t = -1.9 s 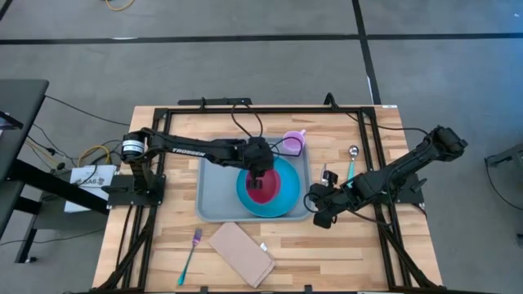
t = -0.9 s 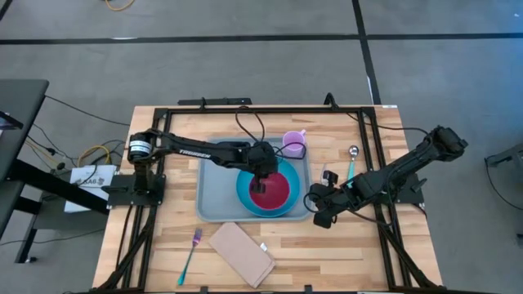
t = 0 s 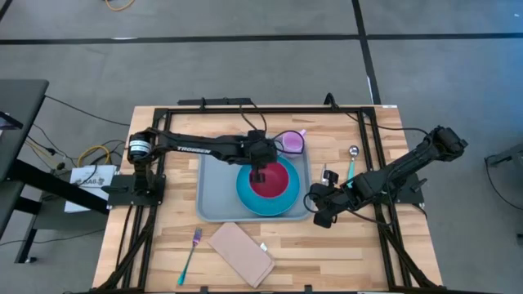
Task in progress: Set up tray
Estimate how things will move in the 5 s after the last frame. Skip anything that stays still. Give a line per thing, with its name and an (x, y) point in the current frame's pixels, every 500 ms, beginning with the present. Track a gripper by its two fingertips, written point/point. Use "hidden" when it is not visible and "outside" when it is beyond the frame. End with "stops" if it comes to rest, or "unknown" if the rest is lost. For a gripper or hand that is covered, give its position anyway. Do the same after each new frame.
robot's left gripper: (267, 156)/(267, 159) (245, 179)/(244, 183) (219, 204)/(219, 208) (212, 219)/(214, 222) (218, 231)/(220, 234) (215, 235)/(218, 241) (212, 229)/(217, 234) (211, 231)/(215, 236) (212, 236)/(216, 241) (213, 236)/(216, 241) (222, 251)/(222, 251)
robot's right gripper: (311, 199)/(311, 199) (310, 199)/(310, 199) (310, 199)/(310, 199) (306, 196)/(306, 196) (301, 185)/(301, 185) stops

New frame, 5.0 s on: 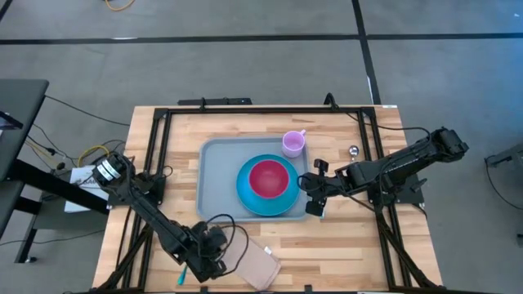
pink folded napkin: (248, 258) (230, 231) (223, 208) (222, 194) (221, 184) stops
robot's left gripper: (222, 251)/(222, 251) (202, 210)/(202, 210) (206, 184)/(206, 184) (215, 169)/(215, 169) (215, 161)/(215, 161) (215, 160)/(215, 161) (214, 157)/(216, 162) (215, 166)/(218, 171) (202, 205)/(205, 210) (193, 245)/(198, 249) (190, 249)/(194, 253)
robot's right gripper: (301, 188)/(301, 188) (297, 188)/(297, 188) (291, 188)/(291, 188) (291, 188)/(291, 188) (291, 188)/(291, 188) (291, 188)/(291, 188) (291, 188)/(291, 188) (291, 185)/(291, 185) (290, 180)/(290, 180) stops

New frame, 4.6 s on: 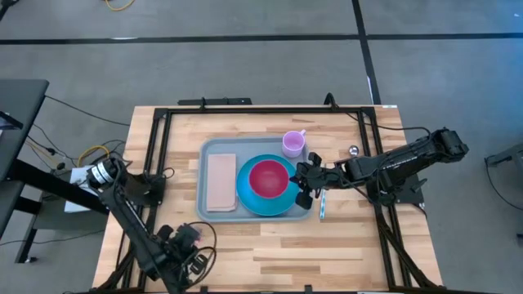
iridescent fork: (190, 256) (190, 256) (190, 256) (190, 256) (190, 255) (195, 253) (206, 209) (223, 178) (219, 183) stops
robot's left gripper: (190, 243)/(195, 247) (189, 248)/(194, 252) (190, 246)/(195, 250) (190, 246)/(195, 250) (191, 246)/(193, 247) (200, 245)/(200, 245) (210, 199)/(210, 199) (222, 168)/(222, 168) (218, 178)/(218, 178) stops

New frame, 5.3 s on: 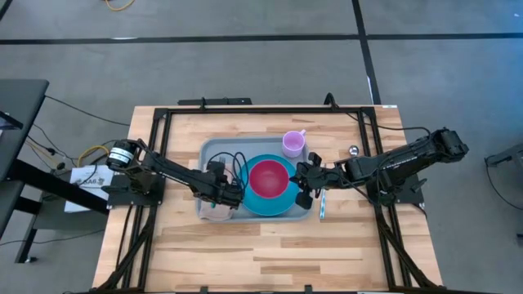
pink folded napkin: (217, 190) (217, 190) (216, 190) (216, 189) (216, 187) (216, 182) (217, 178) stops
iridescent fork: (217, 182) (219, 183) (219, 182) (220, 181) (220, 178) (221, 173) (221, 169) stops
robot's left gripper: (219, 176)/(220, 176) (217, 175)/(219, 176) (222, 180)/(223, 181) (217, 184)/(217, 184) (216, 181)/(216, 181) (217, 176)/(217, 176) (216, 169)/(216, 169) (218, 163)/(218, 163) (221, 169)/(221, 169) (228, 189)/(228, 189) (231, 193)/(231, 193)
robot's right gripper: (289, 180)/(289, 180) (289, 180)/(289, 180) (290, 180)/(290, 180) (289, 180)/(289, 180) (289, 180)/(289, 180) (289, 180)/(289, 180) (289, 180)/(289, 180) (289, 180)/(289, 180) (289, 180)/(289, 180) (288, 180)/(288, 180) (301, 181)/(301, 181)

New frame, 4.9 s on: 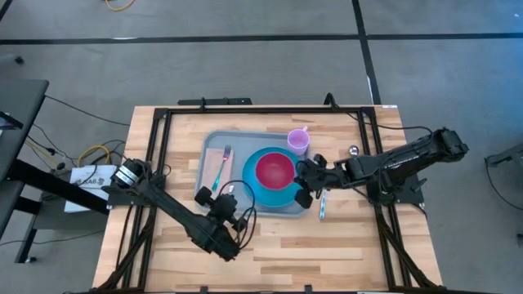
robot's left gripper: (232, 195)/(232, 195) (232, 184)/(232, 184) (234, 179)/(234, 179) (231, 191)/(231, 191) (239, 200)/(239, 200) (252, 204)/(252, 204) (256, 199)/(256, 199) (257, 192)/(257, 192) stops
robot's right gripper: (294, 181)/(294, 181) (322, 180)/(322, 180) (333, 187)/(333, 187) (313, 194)/(313, 194) (314, 191)/(314, 191) (314, 192)/(314, 192) (319, 193)/(319, 193) (326, 194)/(327, 194) (325, 199)/(328, 199) (323, 193)/(327, 194) (321, 191)/(326, 192)

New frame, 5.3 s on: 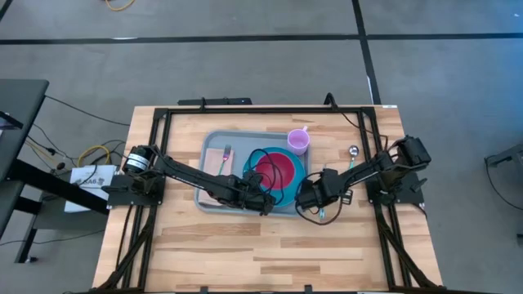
table knife: (323, 191) (323, 191) (322, 191) (320, 190) (320, 190) (320, 190) (321, 190) (320, 192) (320, 203) (292, 192) (263, 180)
robot's left gripper: (260, 191)/(260, 191) (260, 191)/(260, 191) (260, 191)/(260, 191) (260, 191)/(260, 191) (260, 191)/(260, 191) (260, 191)/(260, 191) (260, 191)/(260, 191) (272, 193)/(272, 193) (267, 186)/(267, 186) (214, 143)/(214, 143) (185, 124)/(185, 124)
robot's right gripper: (322, 191)/(326, 192) (321, 190)/(325, 191) (320, 190)/(324, 190) (318, 187)/(322, 188) (320, 187)/(324, 188) (321, 186)/(325, 187) (322, 184)/(323, 185) (322, 190)/(322, 190) (324, 200)/(324, 200) (304, 207)/(304, 207) (262, 179)/(263, 179)

